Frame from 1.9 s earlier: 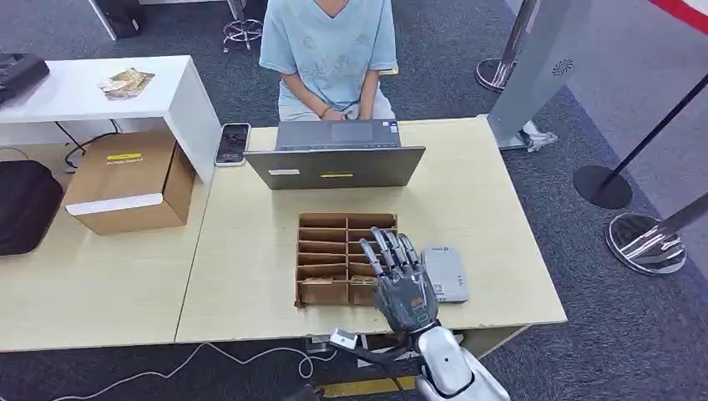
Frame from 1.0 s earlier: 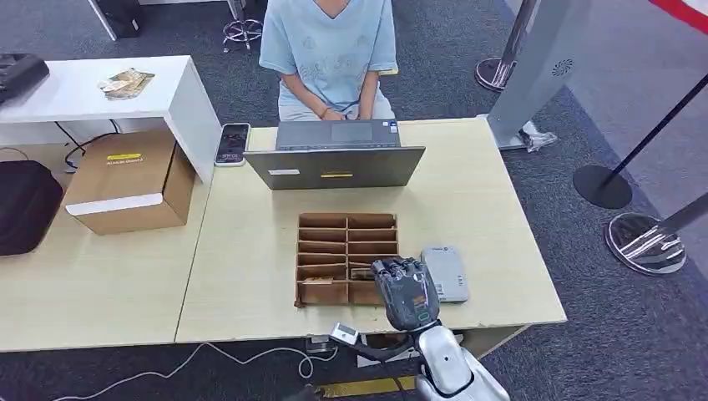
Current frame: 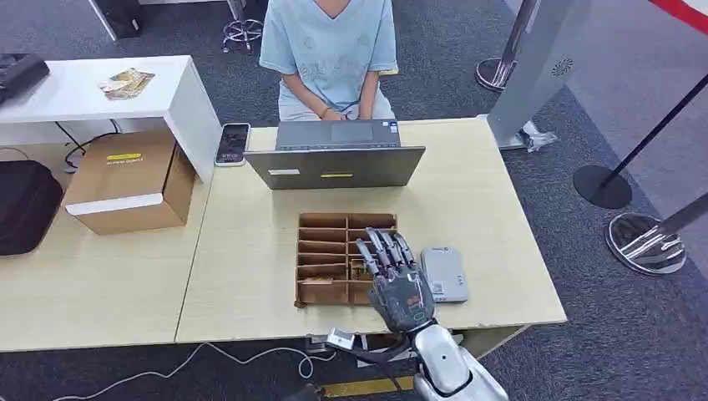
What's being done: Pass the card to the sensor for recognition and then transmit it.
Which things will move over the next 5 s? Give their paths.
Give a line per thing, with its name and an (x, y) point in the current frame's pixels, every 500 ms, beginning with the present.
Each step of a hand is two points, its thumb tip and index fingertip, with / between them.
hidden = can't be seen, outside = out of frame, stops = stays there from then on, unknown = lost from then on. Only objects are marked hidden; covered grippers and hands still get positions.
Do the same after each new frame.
robot hand: (370, 291)/(358, 241) (374, 283)/(368, 225) (378, 275)/(378, 209) (376, 268)/(368, 206) (372, 258)/(362, 199) (374, 246)/(372, 236) (372, 254)/(368, 236) (373, 264)/(370, 243) (374, 273)/(363, 229) (378, 272)/(367, 228) (380, 268)/(372, 226)

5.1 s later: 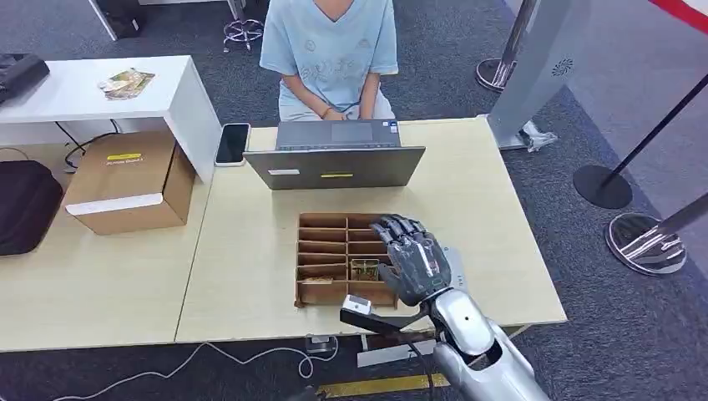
gold-brown card: (365, 269) (365, 269) (365, 269) (365, 269) (365, 269) (365, 268) (363, 267) (360, 267) (359, 269) (356, 272) (341, 233)
robot hand: (381, 267)/(373, 226) (377, 268)/(376, 240) (377, 270)/(375, 245) (375, 275)/(370, 251) (374, 276)/(367, 255) (372, 274)/(367, 258) (367, 270)/(365, 261) (364, 271)/(362, 262) (366, 273)/(363, 264) (370, 274)/(367, 266) (360, 234)/(357, 226)

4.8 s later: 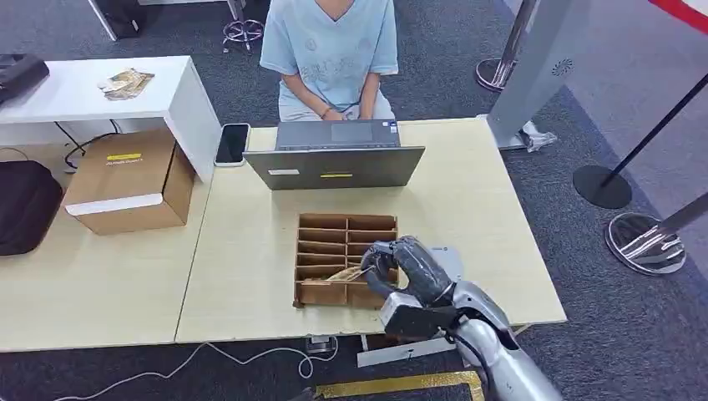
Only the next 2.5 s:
gold-brown card: (347, 274) (331, 171) (315, 69) (330, 48) (353, 47) (376, 47)
robot hand: (366, 274)/(363, 267) (351, 173)/(348, 165) (336, 73)/(334, 63) (344, 54)/(344, 33) (357, 56)/(360, 21) (371, 58)/(376, 10)
human hand on the left: (344, 114)/(346, 121) (344, 114)/(346, 121) (343, 114)/(345, 121) (341, 109)/(344, 117) (339, 103)/(342, 112) (336, 97)/(340, 107)
human hand on the right: (357, 121)/(360, 127) (357, 120)/(360, 126) (357, 119)/(360, 125) (363, 98)/(363, 105) (370, 72)/(367, 79) (377, 47)/(371, 53)

